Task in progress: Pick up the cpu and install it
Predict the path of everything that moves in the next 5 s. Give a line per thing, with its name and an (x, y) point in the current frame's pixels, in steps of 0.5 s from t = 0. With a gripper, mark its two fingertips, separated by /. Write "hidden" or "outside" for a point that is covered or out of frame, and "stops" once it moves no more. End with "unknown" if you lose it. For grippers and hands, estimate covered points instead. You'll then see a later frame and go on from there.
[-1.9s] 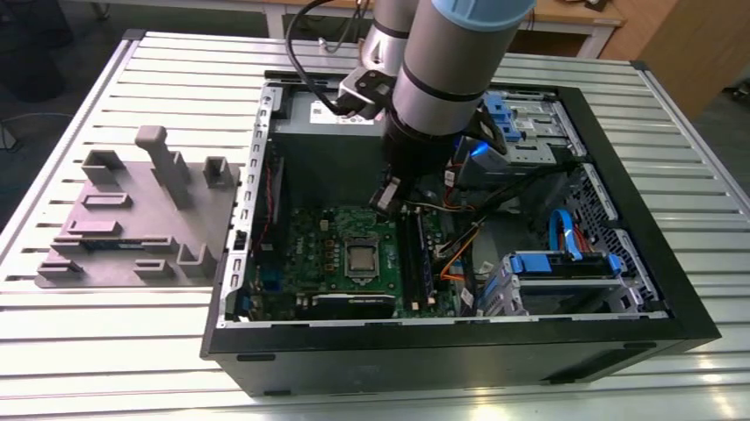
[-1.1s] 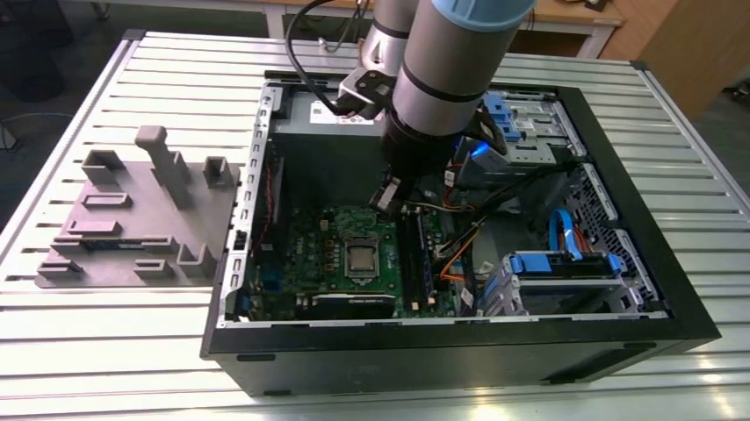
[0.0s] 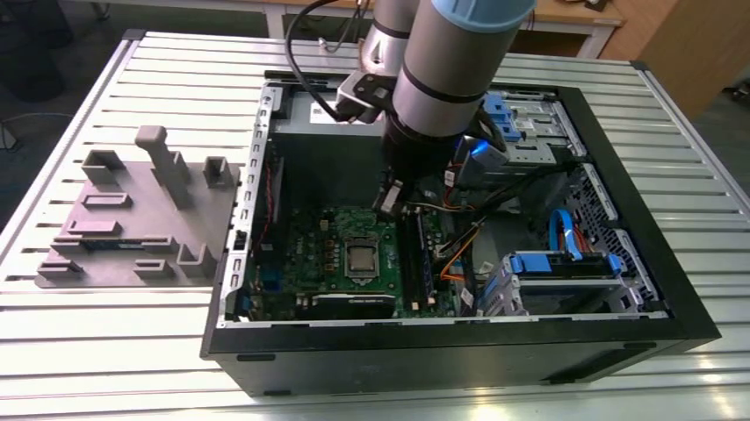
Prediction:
gripper: (391, 215)/(391, 215) (391, 218)/(391, 218) (391, 221)/(391, 221) (390, 222)/(390, 223) (390, 224)/(390, 224) (389, 225)/(388, 225) (388, 225)/(388, 226) (388, 227)/(388, 227) (388, 228)/(388, 228) stops

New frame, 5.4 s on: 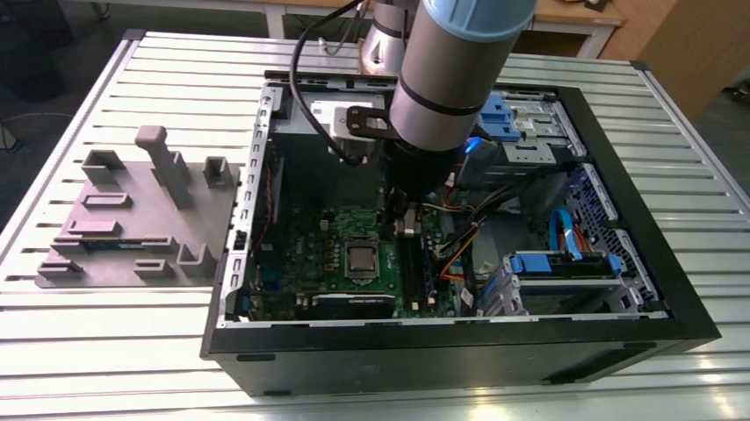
gripper: (388, 235)/(388, 235) (388, 238)/(388, 238) (388, 240)/(388, 240) (388, 244)/(388, 244) (388, 248)/(388, 248) (387, 252)/(387, 252) (387, 255)/(387, 255) (388, 258)/(388, 258) (387, 260)/(387, 260) stops

